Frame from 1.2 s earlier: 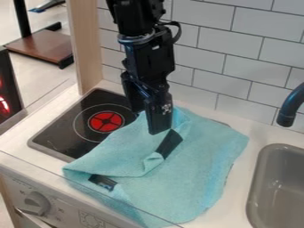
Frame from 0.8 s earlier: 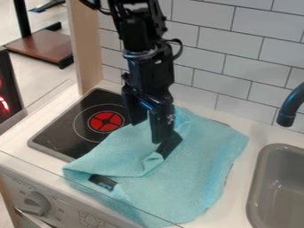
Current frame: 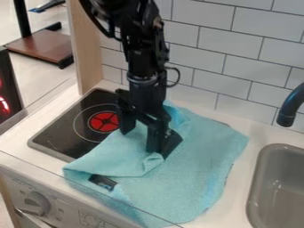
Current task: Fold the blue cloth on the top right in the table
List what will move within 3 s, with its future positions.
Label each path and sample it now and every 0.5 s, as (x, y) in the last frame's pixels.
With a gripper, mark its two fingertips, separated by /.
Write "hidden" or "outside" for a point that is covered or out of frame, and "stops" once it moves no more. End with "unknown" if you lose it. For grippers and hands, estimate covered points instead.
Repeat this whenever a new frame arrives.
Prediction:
blue cloth: (163, 165) (165, 152) (167, 139) (168, 126) (149, 126) (141, 128) (142, 128)
black robot gripper: (126, 133)/(153, 154) (126, 124)/(153, 142) (126, 115)/(153, 131) (126, 106)/(152, 119) (106, 109)/(133, 120) (99, 107)/(126, 118) (101, 98)/(129, 108)

